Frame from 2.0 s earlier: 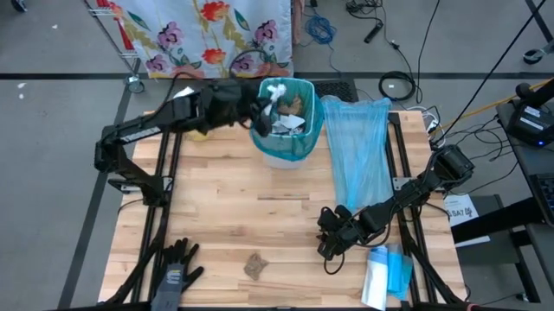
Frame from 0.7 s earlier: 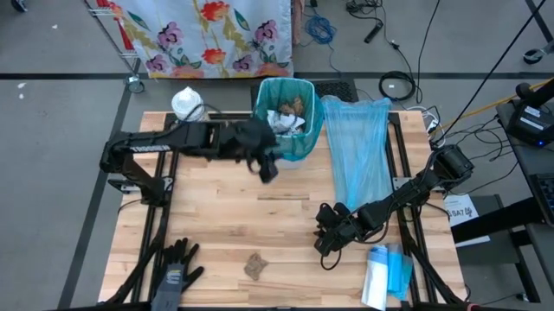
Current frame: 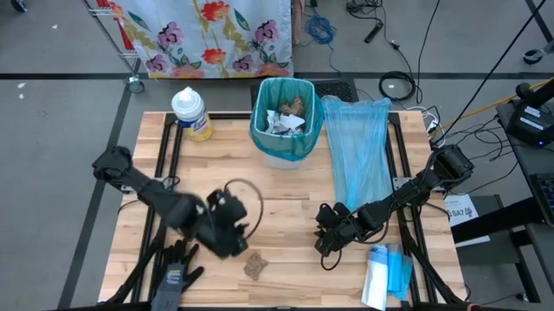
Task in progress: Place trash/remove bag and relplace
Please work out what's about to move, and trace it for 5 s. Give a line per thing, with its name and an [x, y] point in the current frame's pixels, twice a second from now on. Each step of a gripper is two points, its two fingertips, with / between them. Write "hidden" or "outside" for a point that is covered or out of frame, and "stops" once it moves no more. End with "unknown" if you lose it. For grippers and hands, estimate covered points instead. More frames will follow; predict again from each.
crumpled brown paper: [255, 266] [255, 266] [255, 266] hidden [265, 213] [267, 169] [270, 104] [275, 110] [278, 124] stops
robot's left gripper: [245, 212]/[250, 222] [246, 245]/[249, 254] [250, 261]/[252, 271] [259, 259]/[259, 260] [263, 232]/[263, 232] [260, 176]/[260, 176] [263, 105]/[263, 106] [267, 93]/[272, 100] [273, 122]/[277, 131] [270, 158]/[273, 167] [251, 188]/[256, 195]
robot's right gripper: [315, 232]/[318, 227] [314, 232]/[317, 227] [315, 234]/[318, 228] [315, 234]/[318, 228] [315, 234]/[318, 228] [315, 234]/[318, 228] [313, 228]/[316, 223] [310, 221]/[314, 217] [312, 223]/[315, 219] [313, 223]/[316, 218] [324, 216]/[327, 211]

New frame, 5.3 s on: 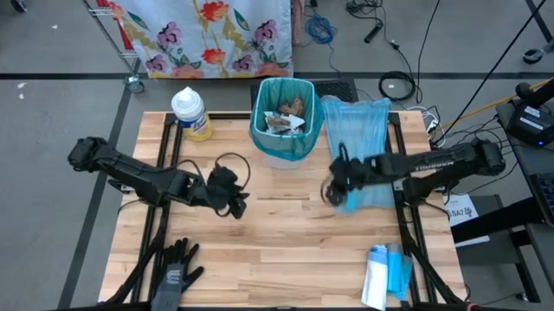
robot's left gripper: [244, 188]/[249, 194] [233, 155]/[238, 160] [232, 135]/[236, 139] stops
robot's right gripper: [328, 189]/[332, 185] [322, 137]/[325, 135] [320, 114]/[323, 114] [317, 109]/[318, 109] [320, 104]/[320, 104] [317, 93]/[317, 93] [314, 88]/[314, 88] [307, 97]/[307, 97] [312, 98]/[311, 96] [316, 100]/[315, 99] [315, 101]/[315, 101]

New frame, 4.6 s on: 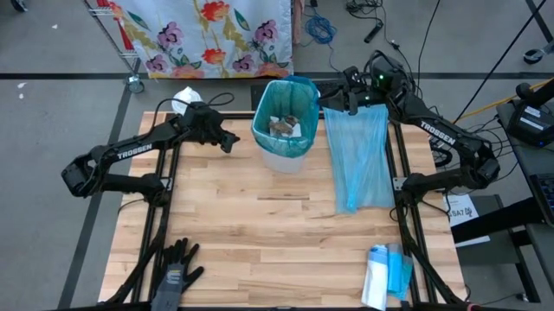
crumpled white paper: [277, 125] [277, 125] [277, 125] [279, 127] [292, 134] hidden hidden [293, 135] stops
crumpled brown paper: [280, 128] [280, 128] [280, 128] [282, 128] [293, 134] [291, 134] [292, 134] [297, 136] stops
teal trash bag: [286, 117] [286, 116] [286, 115] [289, 115] [301, 113] [301, 110] [301, 112] [301, 117] stops
white plastic bin: [285, 126] [285, 126] [285, 126] [289, 127] [308, 131] stops
robot's left gripper: [235, 136]/[239, 139] [235, 136]/[239, 139] [235, 136]/[239, 139] [236, 134]/[240, 138] [236, 133]/[240, 137] [245, 127]/[249, 130] [270, 131]/[272, 133] [274, 130]/[275, 132] [276, 124]/[276, 126] [277, 133]/[277, 134] [275, 129]/[275, 129]
robot's right gripper: [316, 102]/[315, 101] [315, 101]/[315, 101] [318, 94]/[318, 94] [314, 90]/[314, 90] [317, 69]/[317, 69] [320, 59]/[320, 59] [318, 62]/[318, 62] [315, 75]/[315, 75] stops

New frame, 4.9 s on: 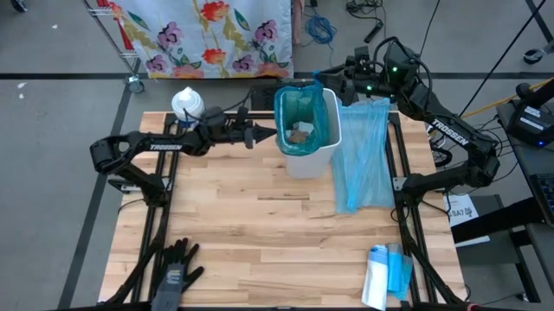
robot's left gripper: [277, 131]/[277, 132] [271, 127]/[271, 127] [270, 127]/[271, 128] [271, 127]/[272, 128] [273, 131]/[274, 132] [278, 128]/[280, 130] [277, 128]/[277, 128] [266, 117]/[266, 117] [265, 103]/[265, 103] stops
robot's right gripper: [315, 75]/[315, 75] [315, 75]/[315, 75] [315, 75]/[315, 75] [315, 75]/[315, 75] [315, 75]/[315, 75] [314, 76]/[314, 76] [314, 77]/[314, 77] [310, 83]/[310, 83] [287, 100]/[287, 100] [276, 109]/[277, 107] [273, 103]/[273, 101]

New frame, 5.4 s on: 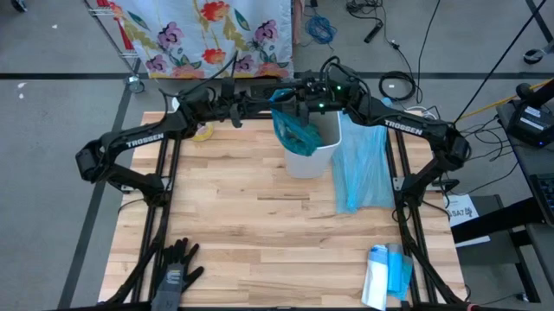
robot's left gripper: [270, 102]/[270, 102] [271, 101]/[271, 102] [269, 93]/[269, 96] [269, 94]/[269, 98] [272, 98]/[273, 102] [274, 97]/[274, 97] [291, 100]/[291, 100] [300, 108]/[300, 108] [298, 105]/[298, 105] [302, 108]/[302, 108] [302, 109]/[302, 109]
robot's right gripper: [270, 105]/[270, 103] [270, 103]/[270, 103] [271, 105]/[271, 105] [274, 102]/[274, 102] [280, 94]/[280, 94] [280, 93]/[280, 93] [281, 94]/[281, 94] [284, 87]/[284, 87] [284, 93]/[284, 93] [285, 84]/[285, 84] [293, 66]/[293, 66]

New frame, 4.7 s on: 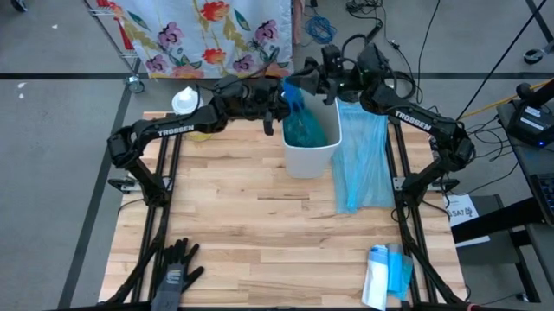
robot's right gripper: [287, 78]/[287, 78] [290, 67]/[290, 67] [289, 89]/[289, 89] [290, 94]/[289, 92] [288, 97]/[287, 95] [283, 102]/[282, 100] [278, 104]/[278, 101] [275, 106]/[275, 103] [278, 102]/[278, 102] [281, 92]/[281, 92] [287, 69]/[287, 69]

